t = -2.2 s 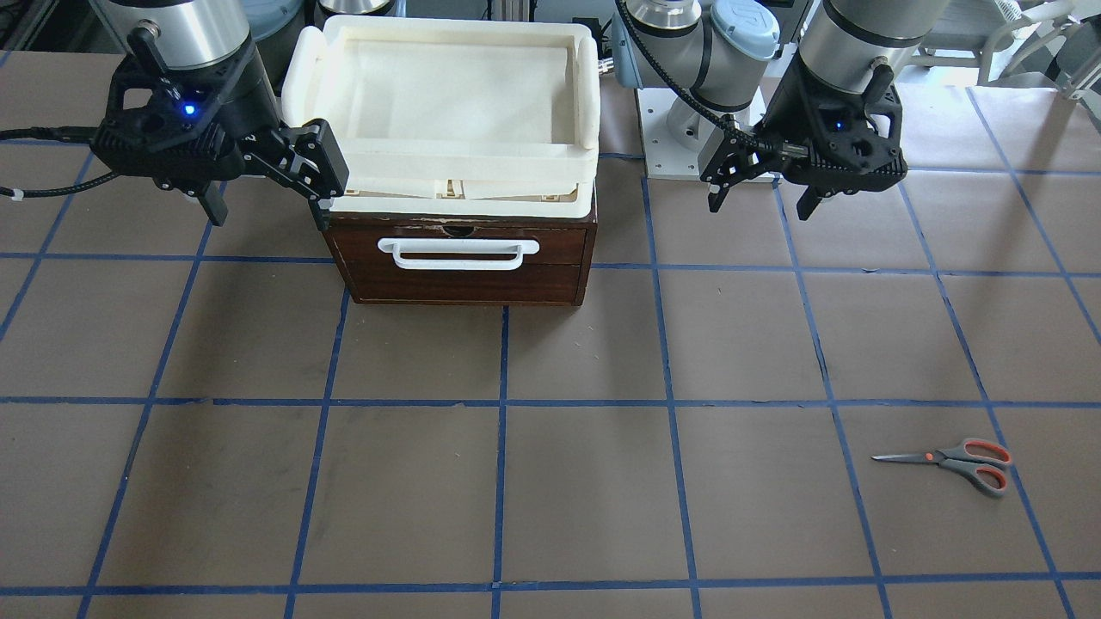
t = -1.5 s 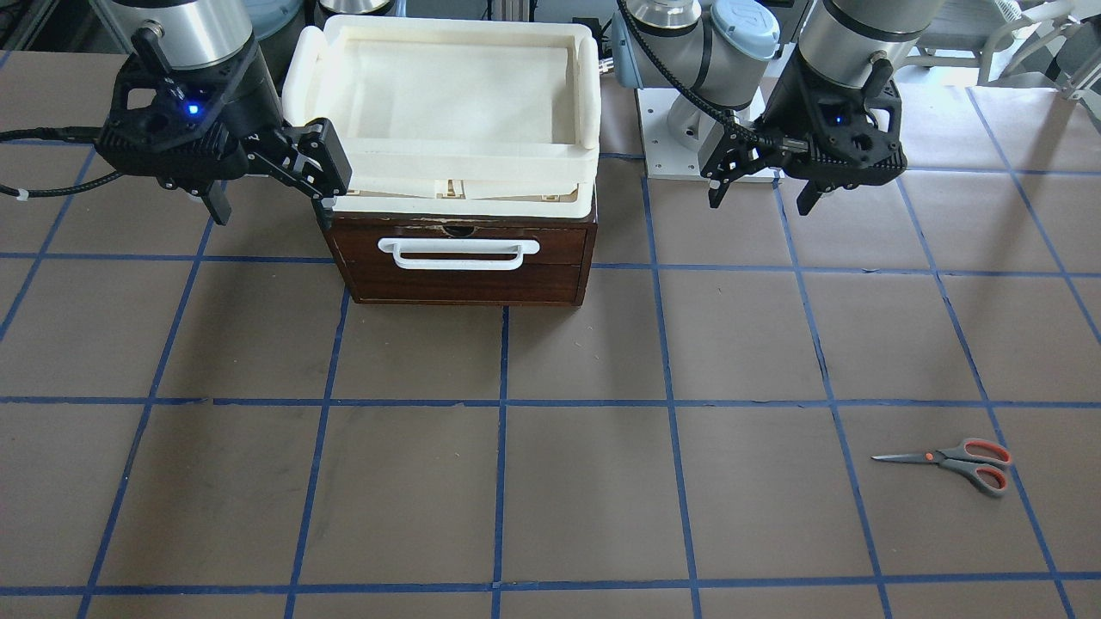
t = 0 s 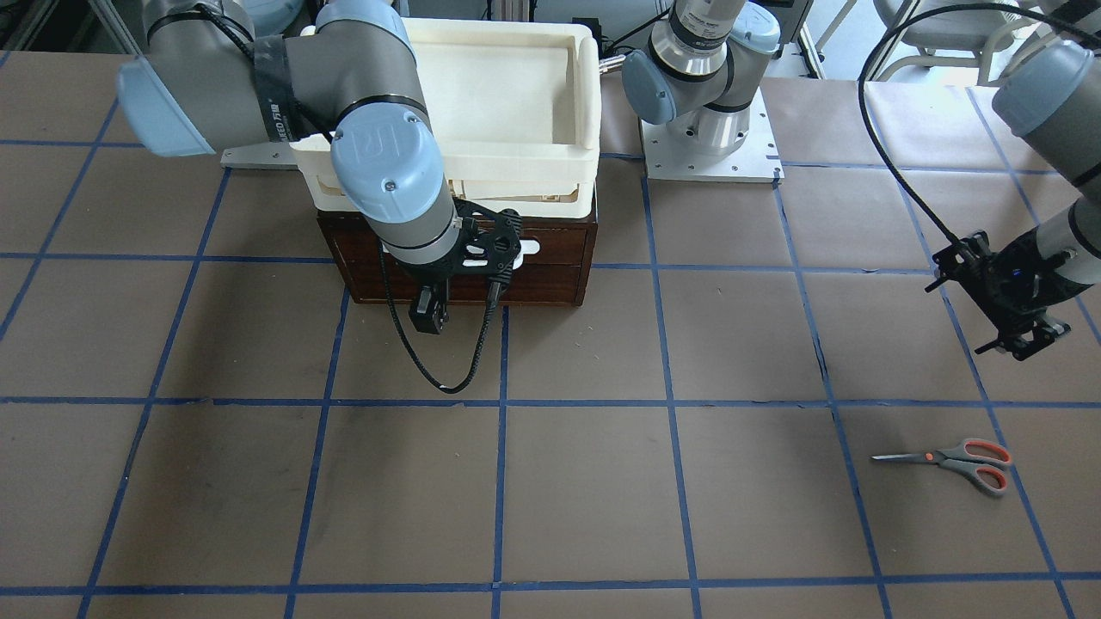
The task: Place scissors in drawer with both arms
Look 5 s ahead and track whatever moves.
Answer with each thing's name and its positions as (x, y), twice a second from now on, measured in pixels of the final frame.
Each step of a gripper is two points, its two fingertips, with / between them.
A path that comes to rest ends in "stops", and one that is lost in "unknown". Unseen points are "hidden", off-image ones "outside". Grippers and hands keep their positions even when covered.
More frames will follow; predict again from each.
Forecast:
scissors with grey and orange handles: (955, 463) (955, 463) (955, 463) (955, 463) (955, 462) (955, 461) (956, 460) (958, 459) (959, 458) (955, 445) (949, 428)
wooden drawer with white handle: (461, 244) (461, 244) (461, 244) (461, 244) (461, 252) (461, 260) (461, 269) (461, 279) (461, 288) (461, 295) (460, 301)
robot's left gripper: (975, 349)/(929, 293) (992, 426)/(964, 366) (981, 460)/(968, 405) (967, 475)/(956, 423) (957, 478)/(944, 426) (950, 475)/(938, 431) (942, 469)/(936, 445) (941, 468)/(936, 448) (945, 467)/(940, 447) (956, 455)/(951, 434) (946, 436)/(940, 414)
robot's right gripper: (453, 244)/(439, 308) (457, 249)/(450, 313) (459, 259)/(453, 320) (460, 270)/(455, 322) (461, 283)/(458, 324) (464, 298)/(461, 340) (465, 325)/(462, 367) (459, 343)/(454, 386) (463, 364)/(458, 408) (465, 373)/(460, 417) (464, 383)/(460, 428)

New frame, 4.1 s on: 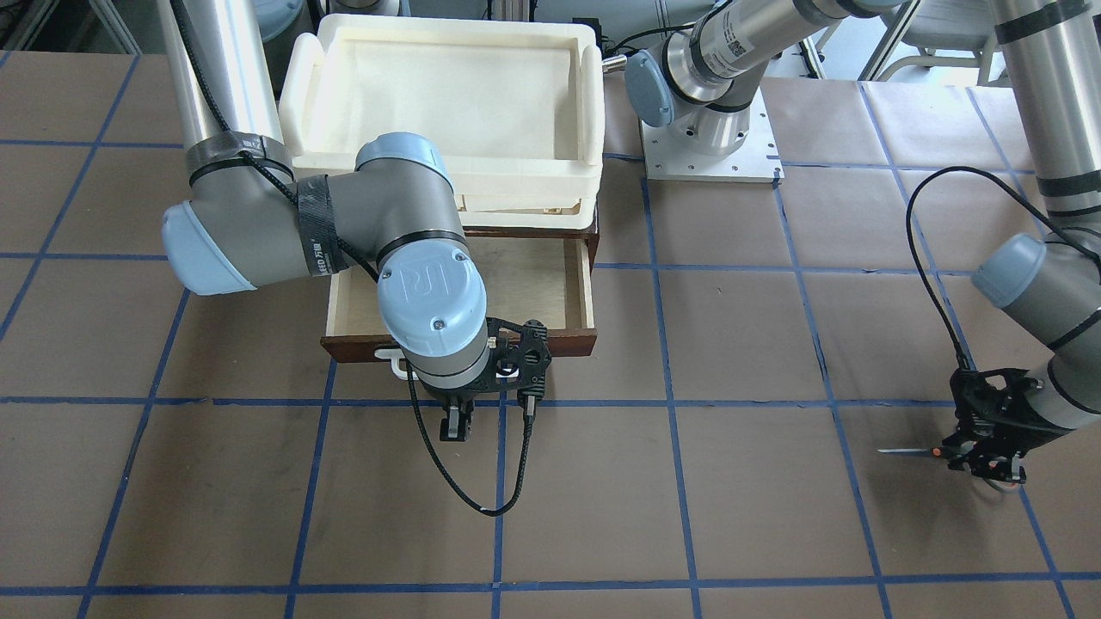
scissors with grey and orange handles: (960, 457) (954, 441) (947, 424) (942, 410) (939, 405) (913, 393) (835, 363) (757, 333) (664, 307) (570, 288) (532, 291)
wooden drawer with white handle: (461, 291) (460, 297) (460, 303) (459, 309) stops
robot's left gripper: (949, 466)/(944, 446) (954, 449)/(948, 428) (943, 433)/(938, 411) (937, 421)/(931, 399) (936, 418)/(930, 396) (923, 404)/(917, 382) (867, 373)/(861, 350) (778, 343)/(772, 320) (643, 315)/(639, 292) (557, 297)/(555, 275) (504, 302)/(503, 281)
robot's right gripper: (464, 368)/(459, 411) (465, 375)/(461, 419) (462, 387)/(457, 431) (462, 399)/(457, 444) (458, 404)/(452, 450) (450, 387)/(433, 456) (387, 339)/(329, 410) (309, 269)/(209, 311) (302, 214)/(199, 229) (288, 204)/(182, 208) (286, 204)/(180, 205)

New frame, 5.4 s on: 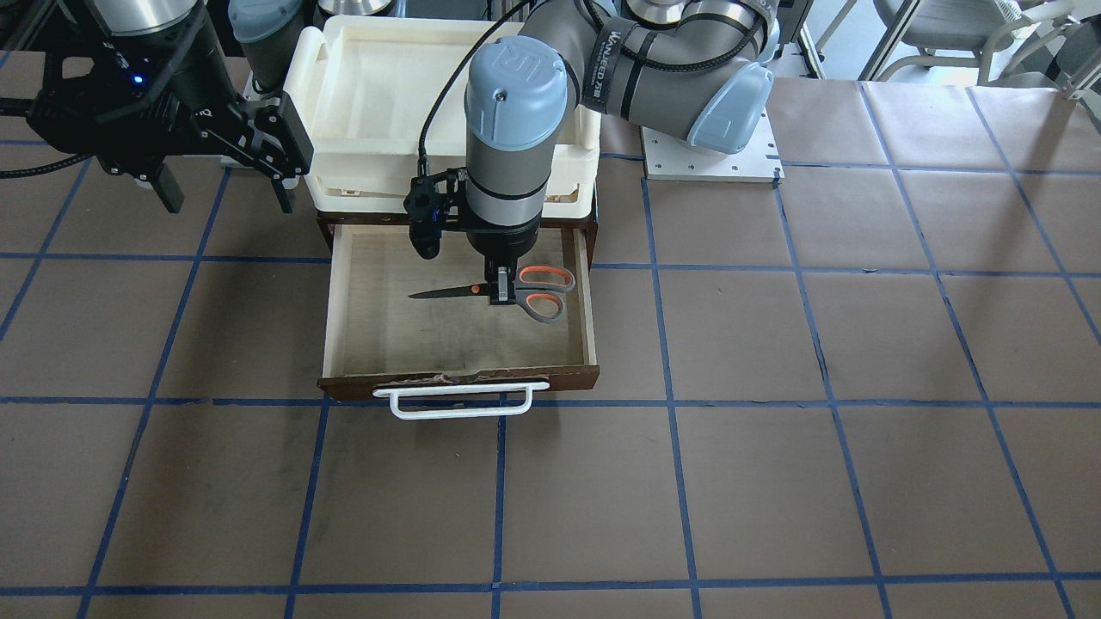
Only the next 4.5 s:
robot's left gripper: (491, 301)/(490, 281) (484, 304)/(483, 283) (481, 306)/(481, 286) (479, 309)/(479, 281) (488, 301)/(485, 269) (609, 290)/(592, 255) (751, 269)/(689, 219) (789, 214)/(703, 196) (791, 194)/(708, 190) (789, 193)/(707, 192)

